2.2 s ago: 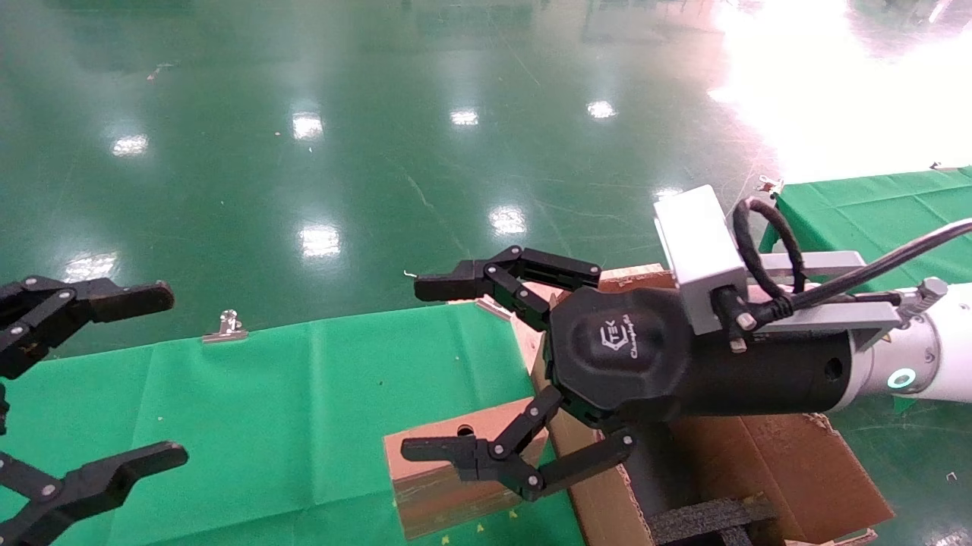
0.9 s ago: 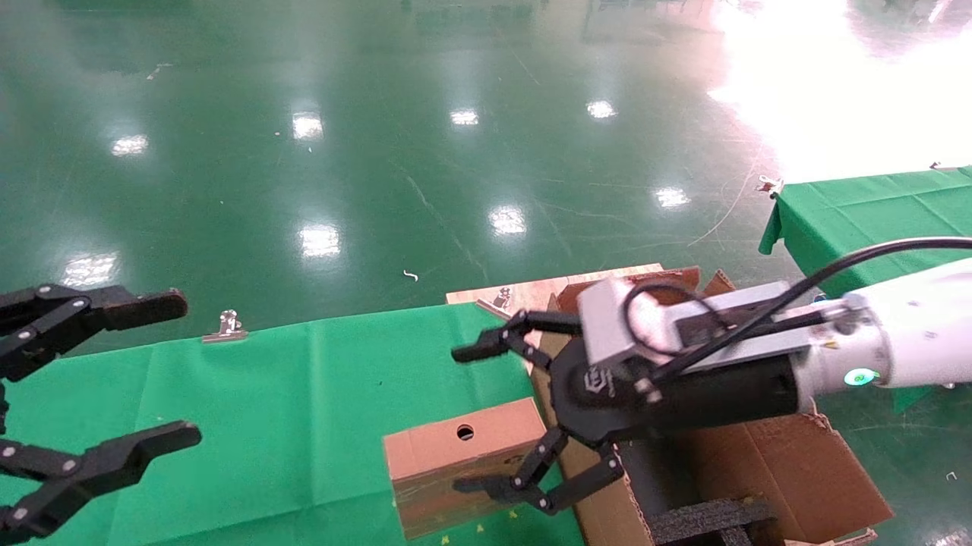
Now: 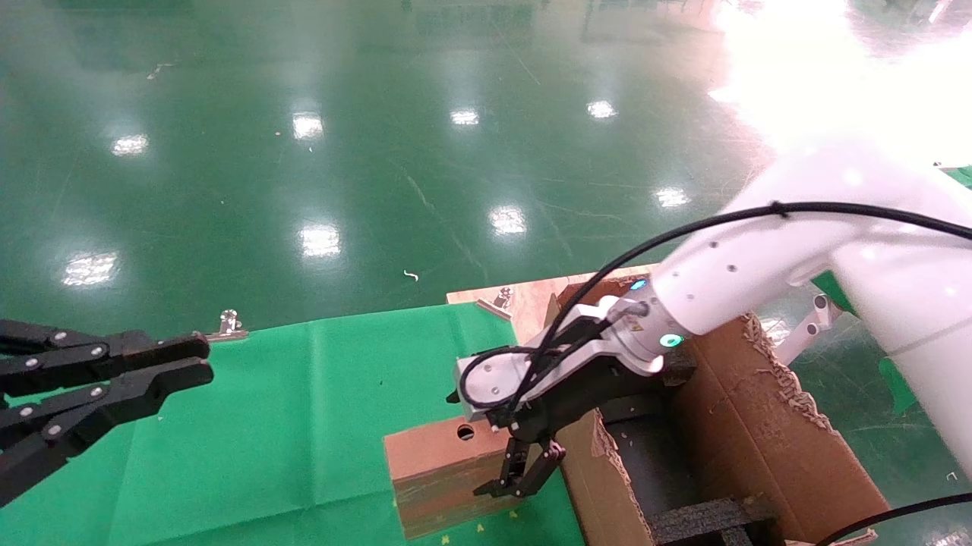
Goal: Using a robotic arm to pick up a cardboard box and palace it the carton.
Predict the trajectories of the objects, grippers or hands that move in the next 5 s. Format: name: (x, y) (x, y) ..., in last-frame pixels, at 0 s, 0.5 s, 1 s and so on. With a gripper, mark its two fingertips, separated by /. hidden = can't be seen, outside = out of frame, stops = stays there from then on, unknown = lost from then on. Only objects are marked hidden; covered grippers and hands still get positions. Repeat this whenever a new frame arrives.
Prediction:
small brown cardboard box: (466, 469) (466, 469) (465, 472) (463, 476) (460, 456) (453, 365) (521, 272) (649, 274) (742, 332) (757, 359) (751, 356)
robot's left gripper: (94, 394)/(91, 366) (94, 385)/(93, 373) (92, 404)/(87, 357) (78, 440)/(69, 334) (72, 451)/(61, 329) (85, 426)/(77, 342) (94, 394)/(91, 365) (94, 391)/(92, 369) (89, 417)/(82, 348) (70, 452)/(60, 328) (58, 469)/(47, 321)
robot's right gripper: (484, 484)/(459, 412) (494, 480)/(463, 415) (491, 478)/(464, 419) (482, 470)/(465, 433) (476, 453)/(467, 433) (474, 345)/(466, 324) (533, 256)/(527, 234) (673, 263)/(670, 241) (768, 336)/(765, 316) (770, 347)/(768, 328) (758, 337)/(764, 323)

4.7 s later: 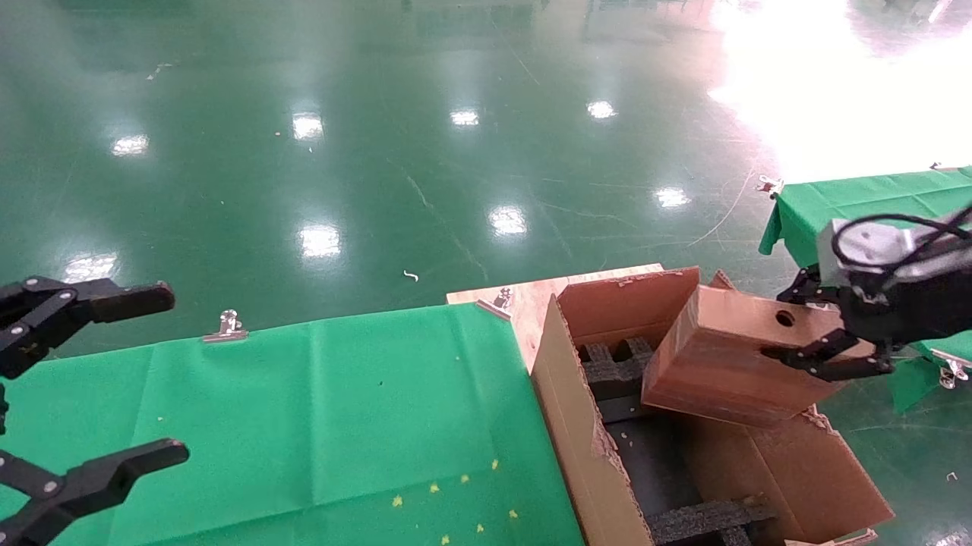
small brown cardboard box: (753, 356) (750, 356) (771, 377) (770, 383) (771, 395) (759, 406) (744, 416) (731, 427) (725, 435) (723, 440) (718, 442)
robot's right gripper: (764, 340)/(764, 322) (761, 346)/(771, 335) (774, 359)/(789, 353) (773, 363)/(788, 357) (775, 374)/(791, 369) (760, 386)/(775, 382) (743, 404)/(758, 401) (729, 420)/(743, 417) (722, 436)/(733, 433) stops

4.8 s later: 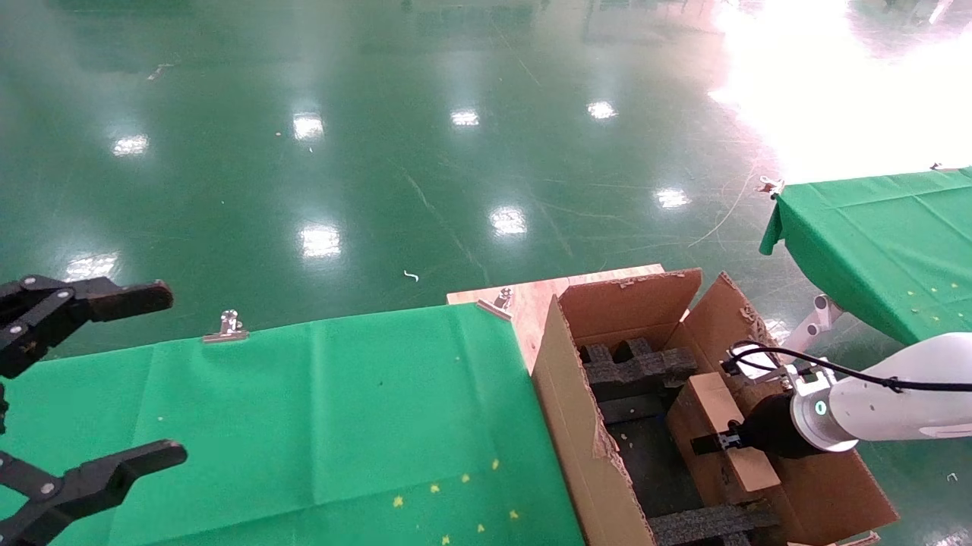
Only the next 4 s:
small brown cardboard box: (721, 441) (713, 443) (704, 445) stops
robot's right gripper: (718, 443)/(728, 440) (713, 433)/(735, 427) (701, 405)/(739, 394) (613, 317)/(657, 300) (564, 310)/(606, 286) (518, 330)/(555, 297) (457, 361)/(487, 310) (412, 394)/(433, 316) (402, 428)/(410, 313)

